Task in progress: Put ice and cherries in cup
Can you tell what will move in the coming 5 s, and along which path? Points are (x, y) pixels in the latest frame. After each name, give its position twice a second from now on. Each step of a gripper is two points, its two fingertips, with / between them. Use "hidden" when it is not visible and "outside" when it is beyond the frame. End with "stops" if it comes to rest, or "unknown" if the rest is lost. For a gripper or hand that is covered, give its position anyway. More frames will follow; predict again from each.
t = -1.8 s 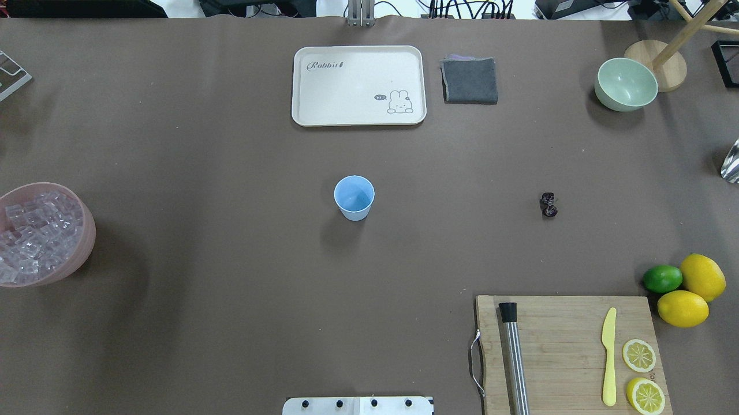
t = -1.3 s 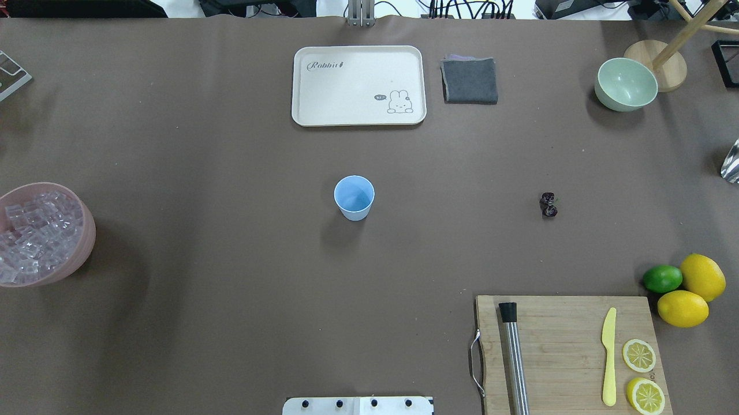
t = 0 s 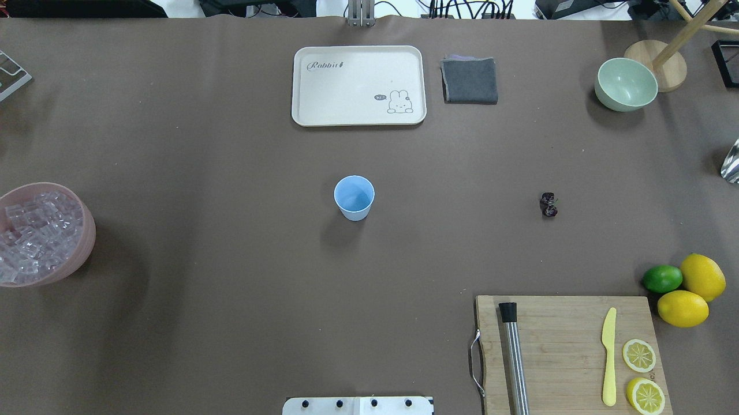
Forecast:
robot's left gripper: outside outside outside outside outside outside outside outside outside/(20, 182) outside/(33, 223) (19, 222)/(49, 241)

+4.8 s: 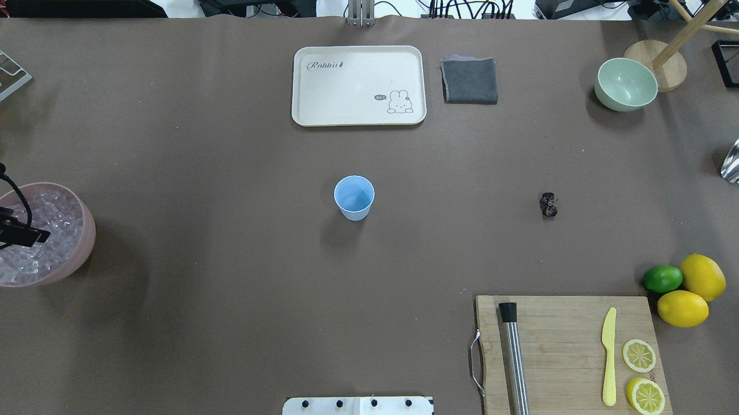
clear ice cube: (33, 248) (33, 248) (33, 248) (33, 248) (33, 248) (33, 248) (30, 241) (25, 234) (55, 168) (163, 132) (305, 158)
robot's left gripper: (13, 216)/(46, 237) (24, 227)/(46, 241) (20, 231)/(43, 245) (20, 235)/(42, 249) (22, 242)/(39, 252) (28, 246)/(38, 253) (27, 244)/(37, 251) (6, 214)/(17, 220) (30, 165)/(41, 171) (161, 125)/(172, 129) (306, 156)/(318, 159)

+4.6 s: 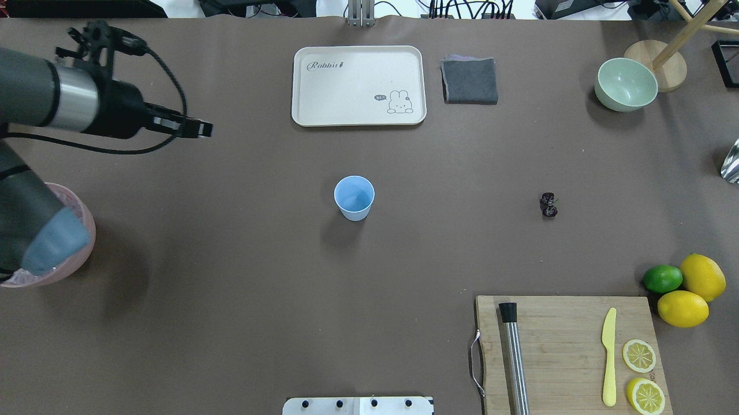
clear ice cube: (204, 128) (323, 165) (353, 187) (354, 195) (354, 200) stops
robot's left gripper: (204, 129)/(215, 133) (325, 161)/(337, 165) (346, 180)/(358, 183) (349, 189)/(361, 192) (339, 186)/(372, 194) (301, 166)/(344, 176) (170, 145)/(217, 160) (18, 164)/(62, 186) outside/(20, 204) outside/(26, 214) (9, 206)/(46, 226)

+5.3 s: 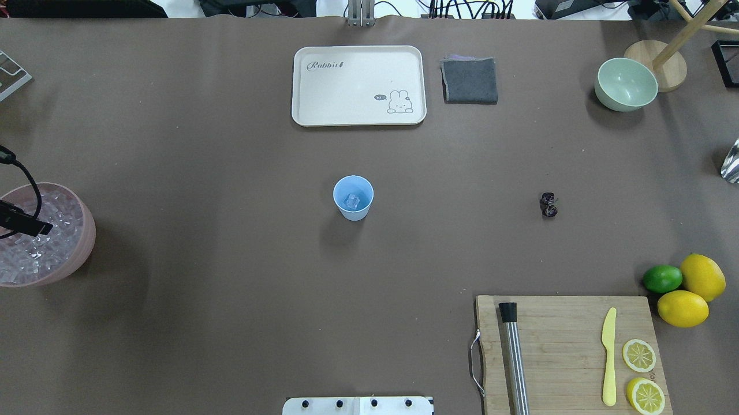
clear ice cube: (46, 226) (46, 226) (46, 226) (46, 226) (46, 226) (46, 226) (46, 226) (45, 224) (26, 206) (88, 167) (162, 124)
robot's left gripper: (13, 211)/(49, 230) (15, 216)/(50, 235) (18, 222)/(52, 241) (18, 224)/(52, 243) (25, 228)/(58, 246) (35, 231)/(59, 245) (43, 235)/(54, 241) (42, 232)/(50, 237) (20, 216)/(29, 221) (51, 179)/(60, 184) (158, 133)/(166, 139)

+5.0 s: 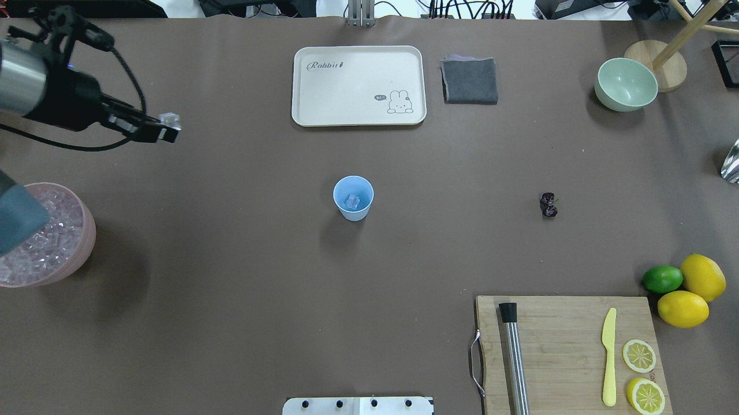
clear ice cube: (169, 120) (230, 139) (292, 158) (354, 177) hidden hidden (349, 203) stops
robot's left gripper: (173, 133)/(181, 139) (313, 158)/(323, 162) (352, 170)/(362, 174) (356, 184)/(366, 188) (349, 190)/(359, 194) (348, 189)/(364, 194) (317, 169)/(358, 181) (180, 147)/(223, 165) (28, 178)/(74, 199) outside/(11, 238) outside/(23, 240)

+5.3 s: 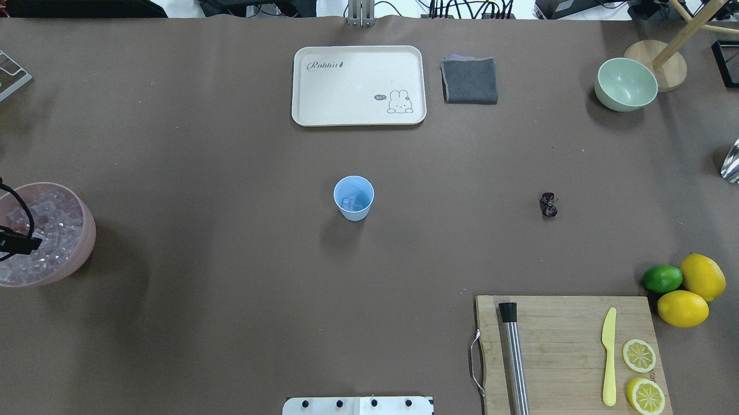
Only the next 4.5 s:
clear ice cube: (40, 236) (40, 236) (40, 236) (40, 236) (40, 236) (39, 235) (36, 231) (20, 180) (80, 128) (241, 90)
robot's left gripper: outside/(38, 245) (13, 238)/(46, 254) (26, 236)/(54, 249) (22, 238)/(50, 251) (26, 240)/(48, 250) (32, 241)/(46, 248) (25, 230)/(39, 236) outside/(5, 180) (78, 95)/(93, 98) (251, 110)/(266, 111)

